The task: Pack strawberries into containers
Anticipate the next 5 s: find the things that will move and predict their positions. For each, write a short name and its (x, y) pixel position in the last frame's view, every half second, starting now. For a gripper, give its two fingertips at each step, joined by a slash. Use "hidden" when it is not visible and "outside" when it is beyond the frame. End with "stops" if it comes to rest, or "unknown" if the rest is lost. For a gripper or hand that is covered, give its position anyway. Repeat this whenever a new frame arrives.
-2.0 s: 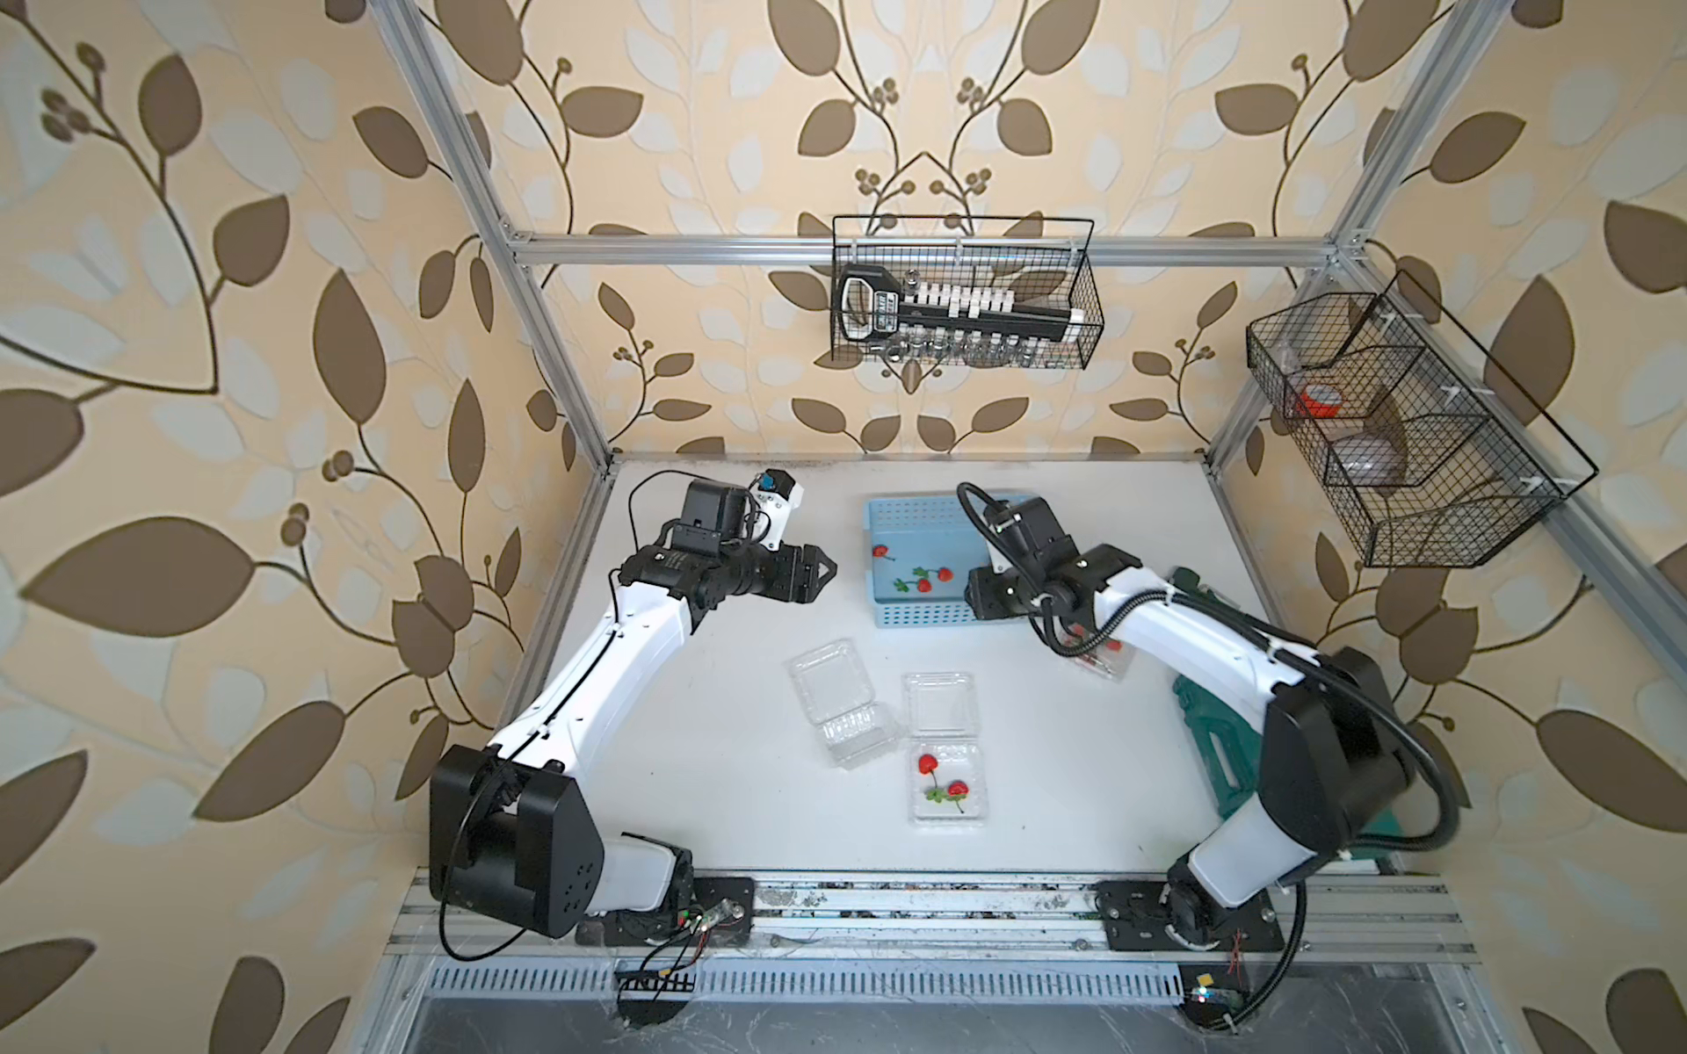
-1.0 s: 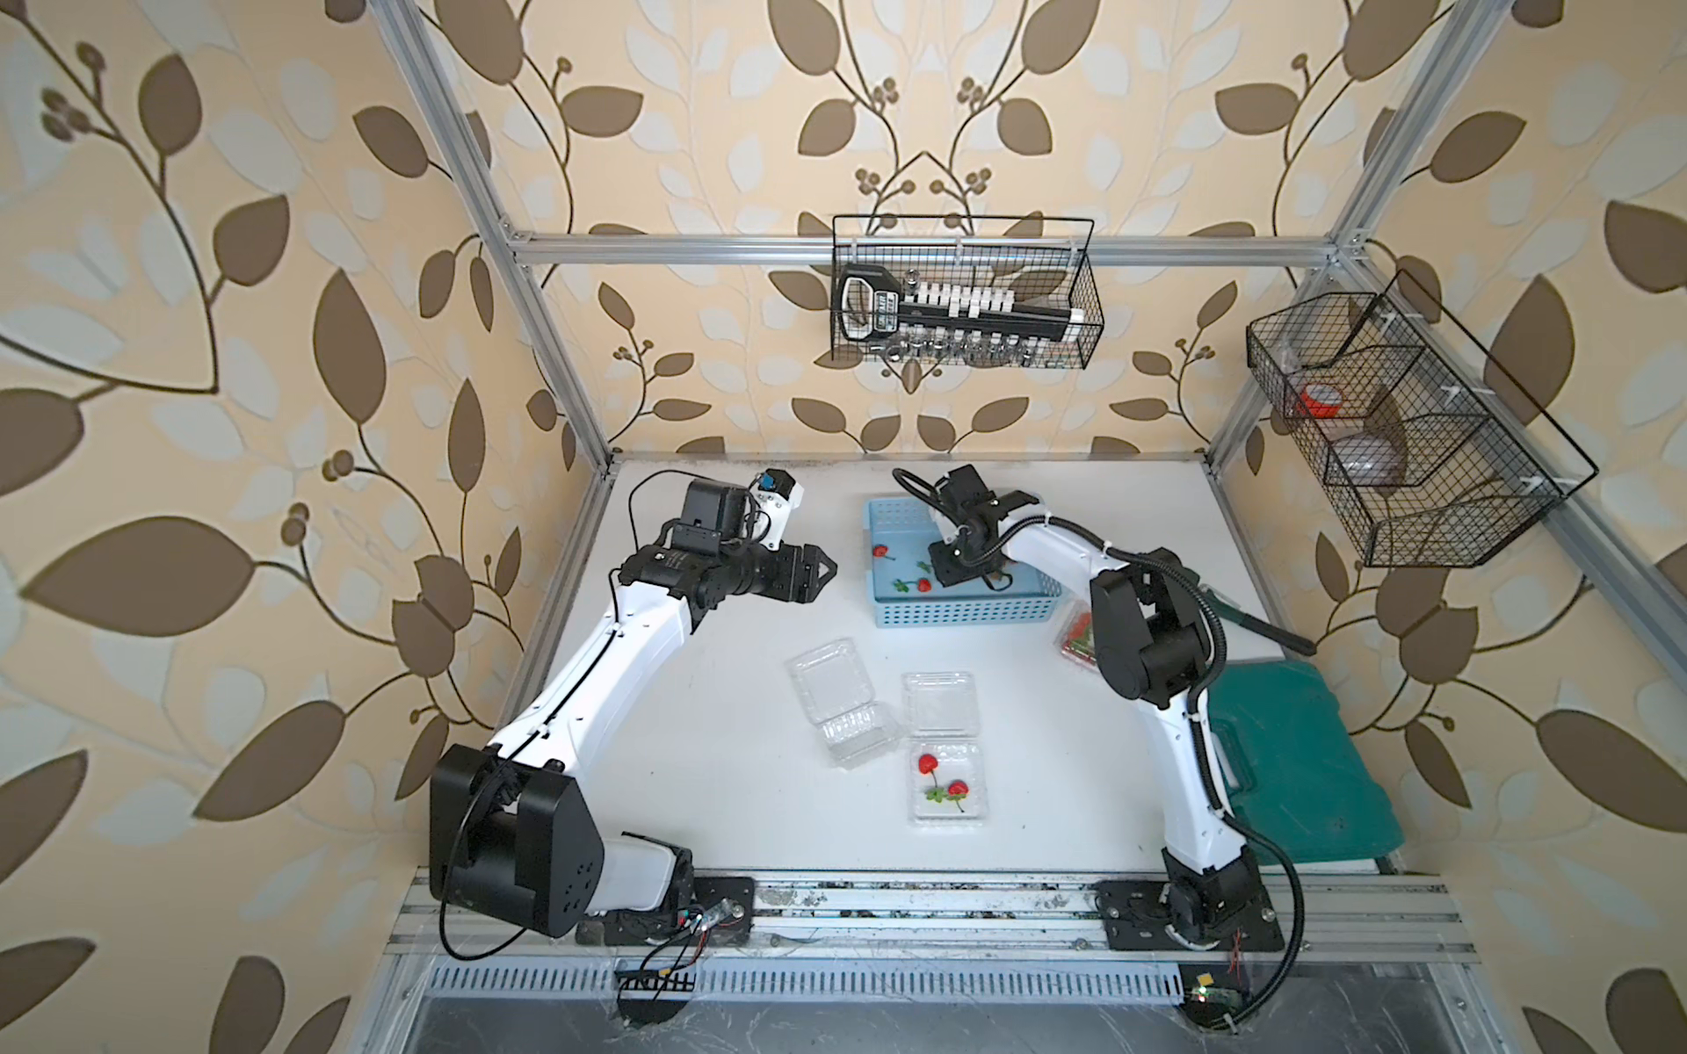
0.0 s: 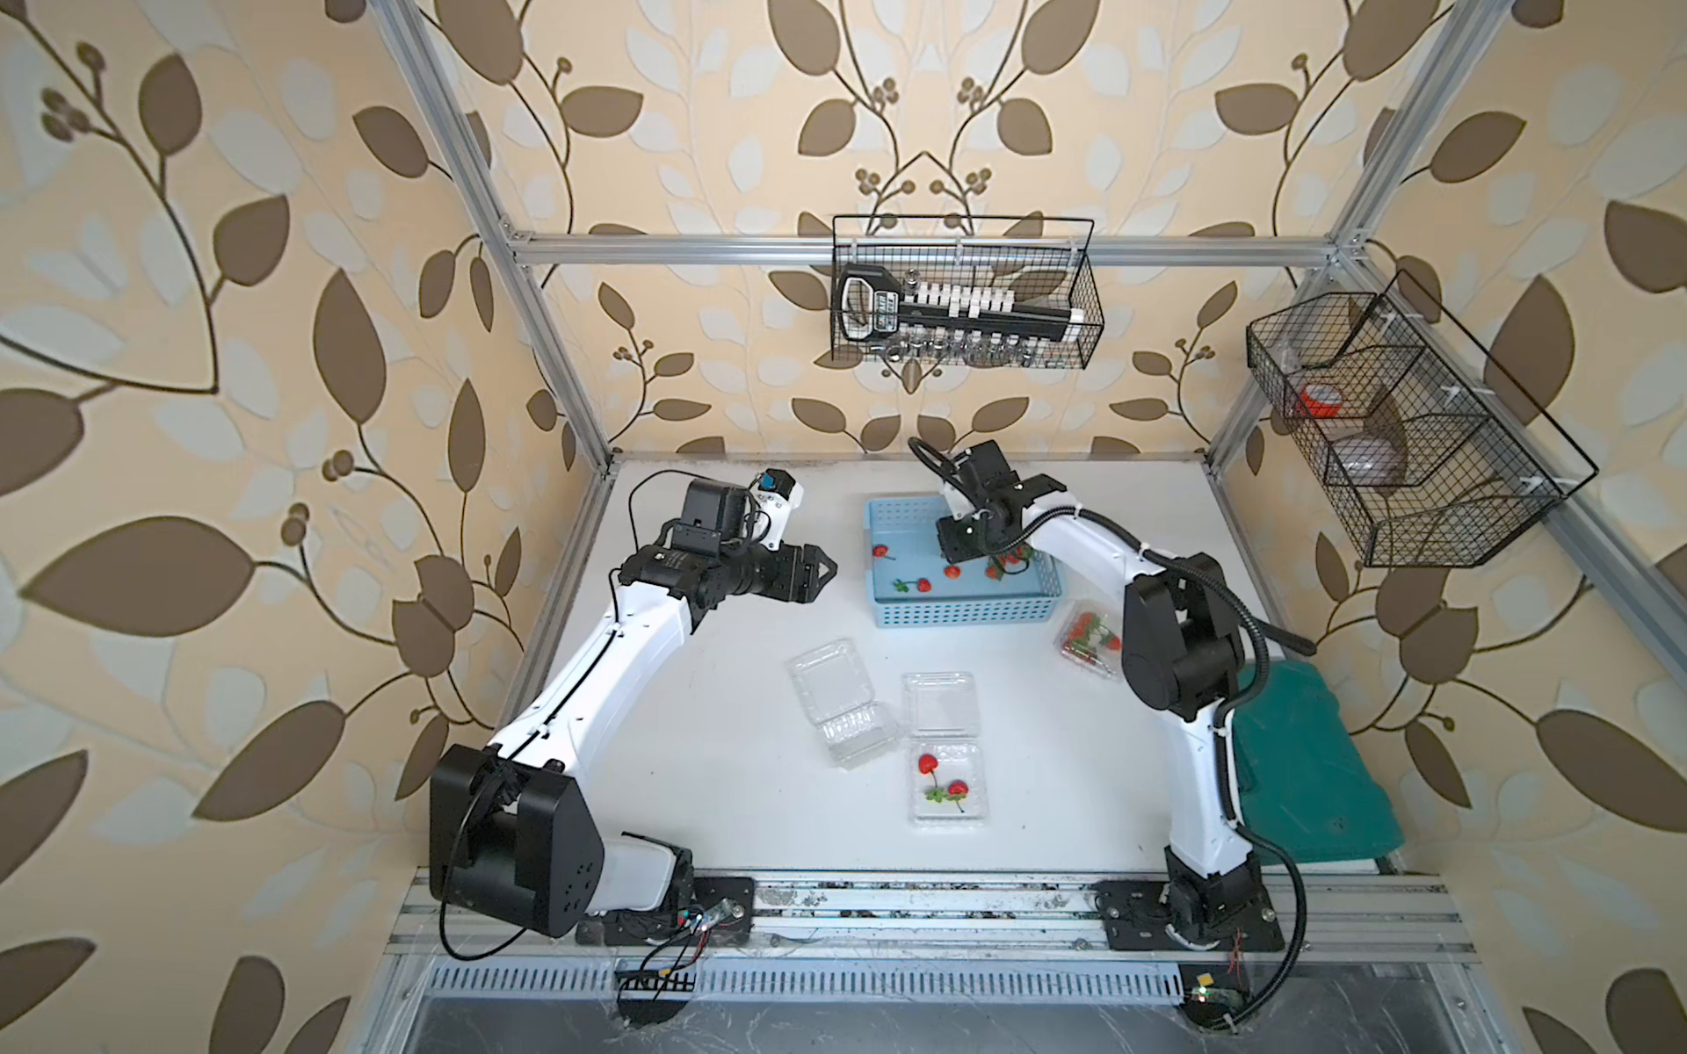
red strawberry: (952, 572) (952, 572) (954, 572) (954, 572) hidden (953, 755) (943, 775) stops
robot's right gripper: (946, 548)/(952, 547) (944, 548)/(963, 545) (943, 561)/(956, 559) (951, 559)/(951, 559) (945, 601)/(946, 601) (944, 741)/(946, 741) (939, 756)/(954, 747) (964, 578)/(988, 575) (918, 575)/(941, 567) (897, 589)/(916, 572) (903, 583)/(914, 571)

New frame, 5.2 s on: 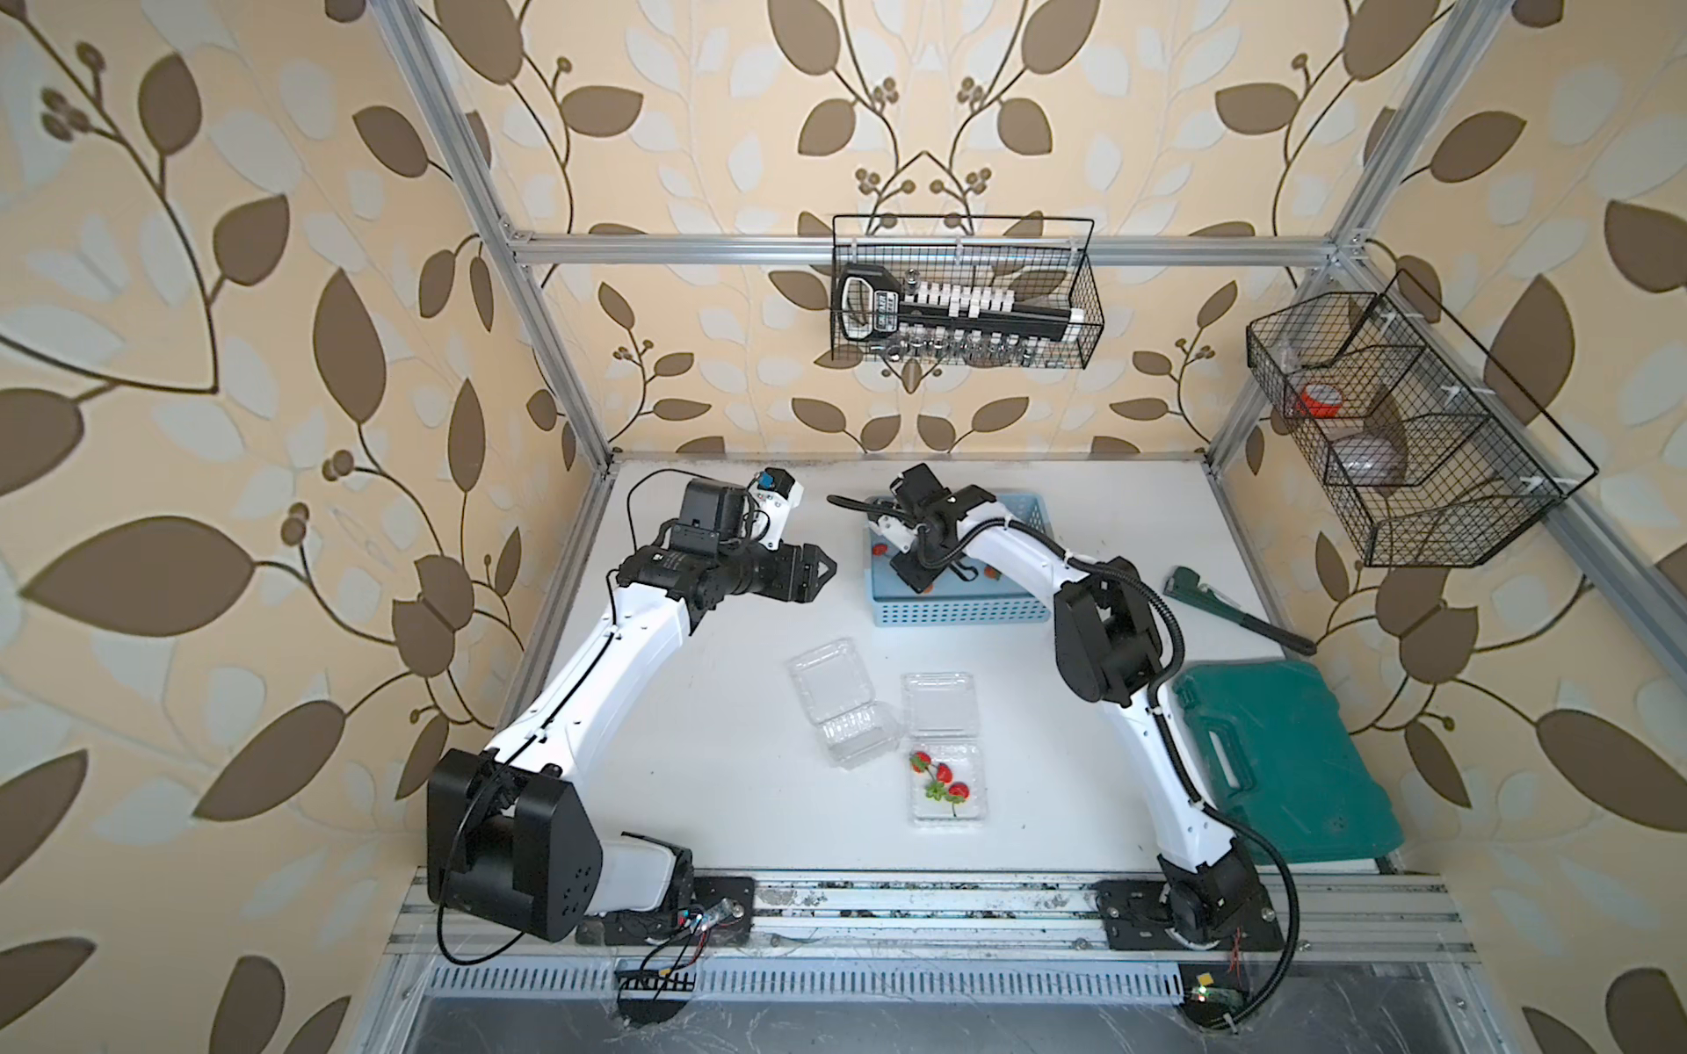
robot's right gripper: (911, 574)/(913, 573) (938, 543)/(939, 543) (943, 628)/(944, 627) (955, 759)/(959, 757) (941, 721)/(960, 708) (917, 561)/(941, 558) (881, 549)/(904, 550) (874, 542)/(896, 542) (875, 551)/(895, 547) (888, 544)/(899, 541) (913, 525)/(923, 523)

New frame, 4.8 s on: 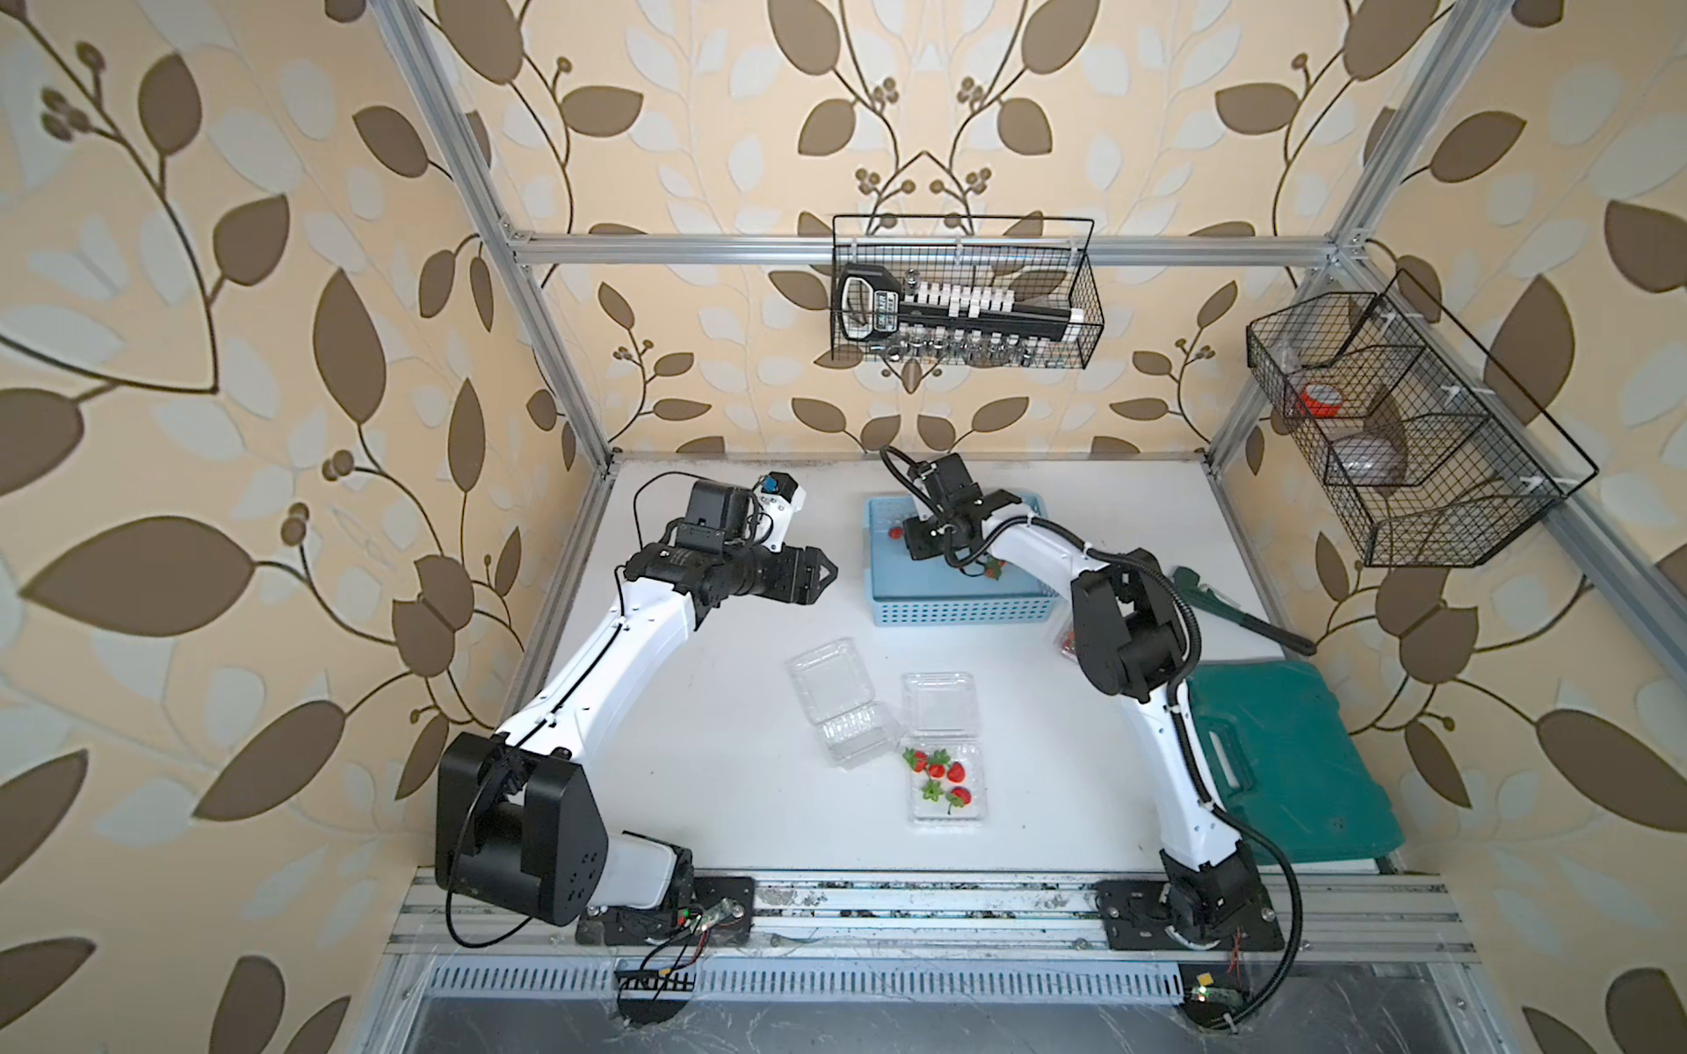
red strawberry: (896, 532) (896, 532) (896, 532) (896, 532) (896, 532) (903, 539) (923, 639) (946, 783) (938, 801) stops
robot's right gripper: (909, 541)/(919, 539) (900, 516)/(917, 511) (911, 532)/(926, 529) (902, 538)/(917, 536) (905, 536)/(907, 535) (913, 553)/(913, 553) (930, 588)/(931, 587) (947, 772)/(948, 771) (949, 739)/(967, 727) (994, 552)/(1017, 550) (994, 546)/(1013, 545)

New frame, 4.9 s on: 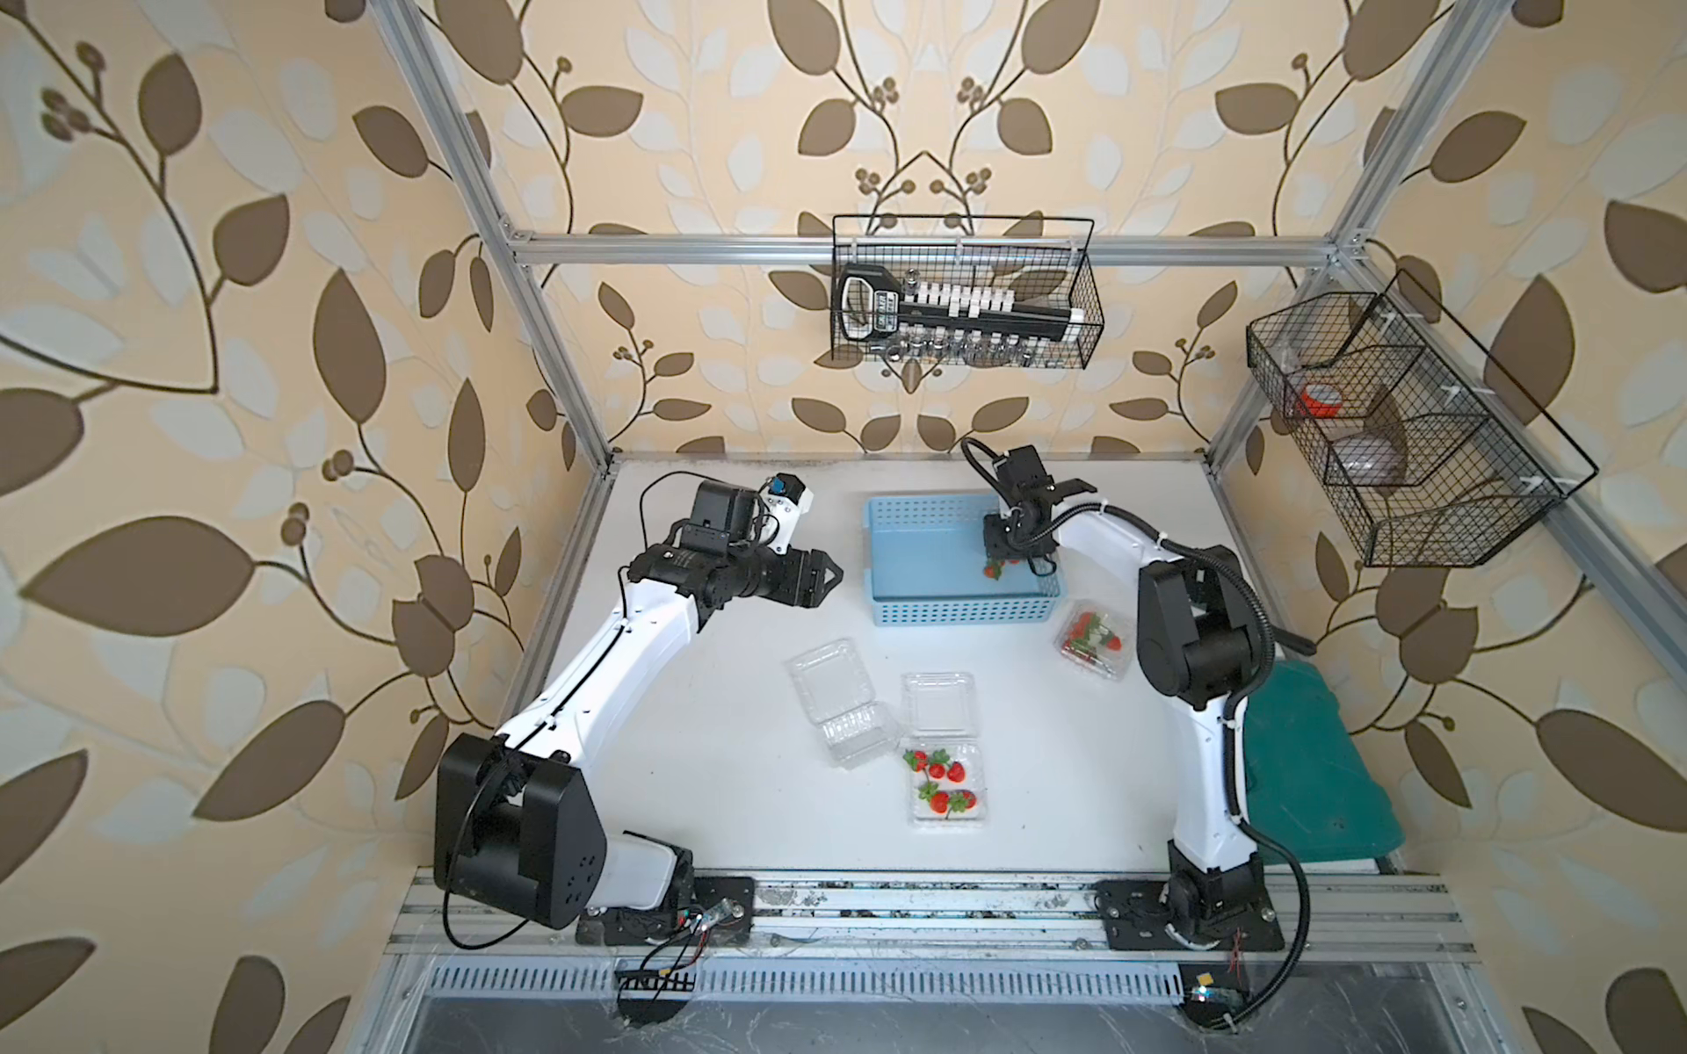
clear clamshell container: (944, 746) (944, 746) (944, 746) (944, 746) (944, 746) (944, 746) (944, 746) (944, 754) (947, 745) (959, 712) (961, 702)
red strawberry: (936, 764) (936, 764) (936, 764) (936, 764) (936, 764) (936, 764) (936, 764) (942, 771) (950, 763) (965, 727) (966, 715)
red strawberry: (954, 772) (954, 772) (954, 772) (954, 772) (954, 772) hidden (957, 767) (962, 768) (969, 758) (983, 722) (985, 713)
red strawberry: (938, 801) (938, 801) (938, 801) (938, 801) (938, 801) (938, 796) (943, 793) (953, 798) (966, 788) (982, 756) (985, 744)
red strawberry: hidden hidden hidden (959, 561) (946, 710) (934, 799) (933, 809) (946, 817) (955, 808) (969, 773) (971, 760)
red strawberry: (917, 762) (917, 762) (917, 762) (917, 762) (917, 762) (917, 762) (917, 762) (924, 771) (932, 766) (943, 730) (946, 720)
red strawberry: (965, 798) (965, 798) (965, 798) (965, 798) (965, 798) hidden (967, 801) (979, 803) (992, 790) (1005, 761) (1008, 749)
robot's left gripper: (797, 565)/(841, 576) (796, 563)/(840, 575) (795, 562)/(839, 574) (795, 562)/(839, 574) (795, 561)/(839, 573) (795, 561)/(839, 573) (798, 561)/(842, 574) (800, 562)/(844, 575) (809, 567)/(853, 581) (859, 611)/(894, 621) (879, 631)/(912, 640)
robot's right gripper: (994, 547)/(1014, 546) (1000, 542)/(1004, 542) (991, 528)/(992, 528) (973, 553)/(973, 553) (953, 714)/(954, 713) (938, 797)/(955, 783) (974, 757)/(995, 751) (975, 778)/(991, 774) (986, 760)/(988, 759) (1002, 719)/(1004, 718) (1000, 708)/(1001, 708)

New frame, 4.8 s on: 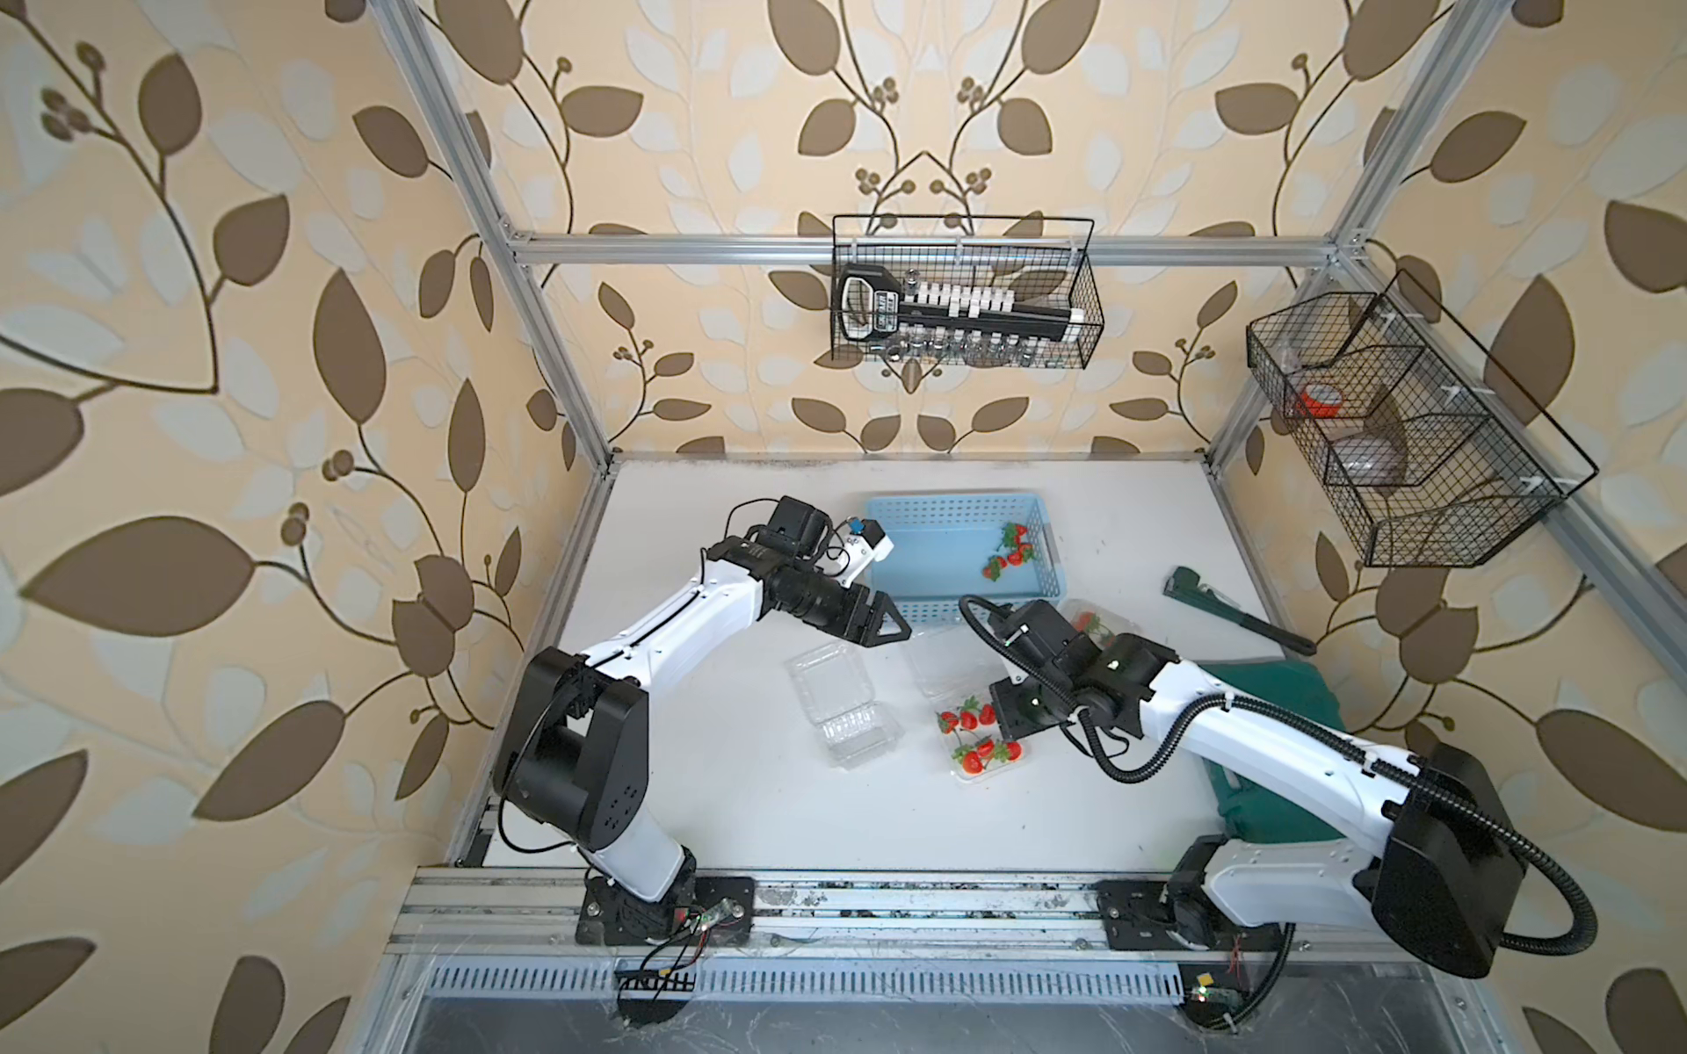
robot's left gripper: (875, 624)/(909, 634) (891, 637)/(924, 645) (897, 643)/(931, 651) (887, 635)/(923, 645) (887, 640)/(923, 649) (914, 645)/(947, 653) (906, 643)/(941, 652) (896, 636)/(932, 645) (895, 646)/(932, 654) (902, 651)/(938, 658) (908, 653)/(942, 659)

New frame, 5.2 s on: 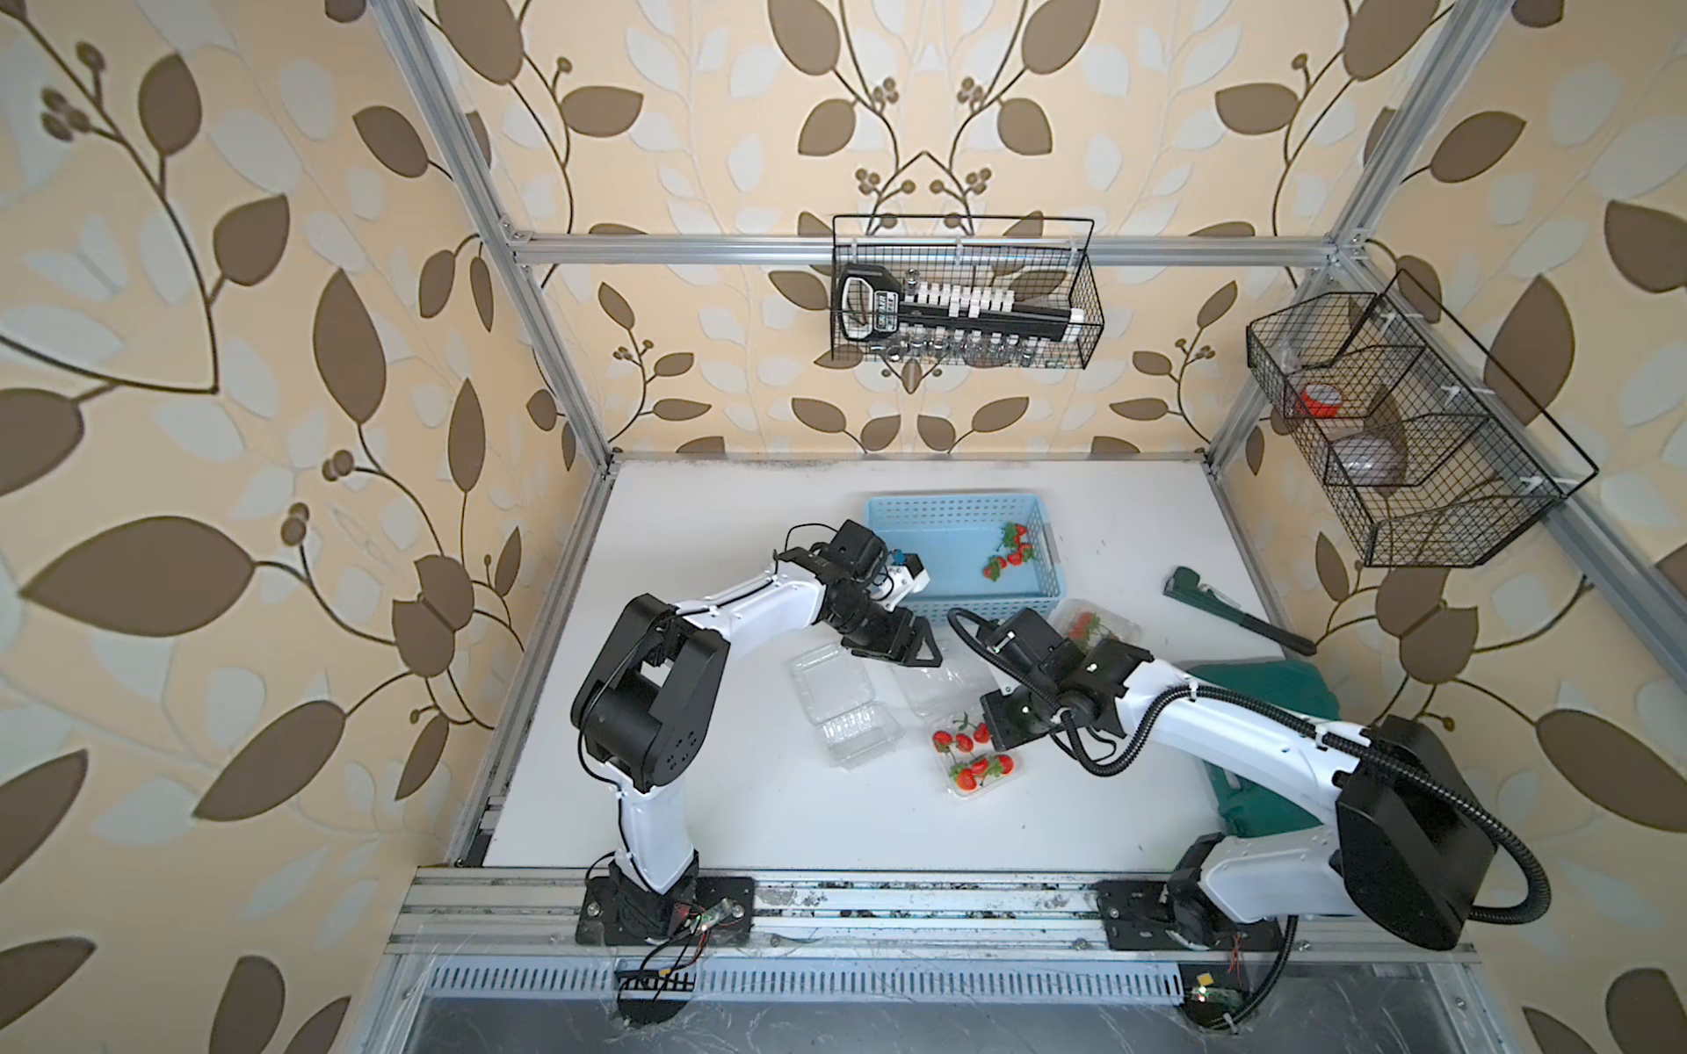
clear clamshell container: (954, 722) (952, 722) (952, 722) (951, 719) (949, 720) (947, 727) (952, 731) (961, 744) (967, 757) stops
robot's left gripper: (905, 656)/(940, 663) (904, 660)/(940, 666) (901, 667)/(936, 673) (903, 666)/(935, 673) (910, 657)/(940, 664) (914, 657)/(944, 664) (924, 663)/(954, 673) (942, 691)/(973, 710) (973, 737)/(1004, 768) (974, 770)/(1003, 804) (976, 768)/(1005, 802)
robot's right gripper: (991, 727)/(992, 726) (991, 724)/(992, 723) (992, 724)/(992, 724) (990, 721)/(991, 720) (986, 724)/(987, 724) (982, 725)/(988, 723) (998, 701)/(1016, 699) (1024, 703)/(1043, 706) (1042, 692)/(1060, 698) (1015, 719)/(1033, 724) (1019, 745)/(1038, 751)

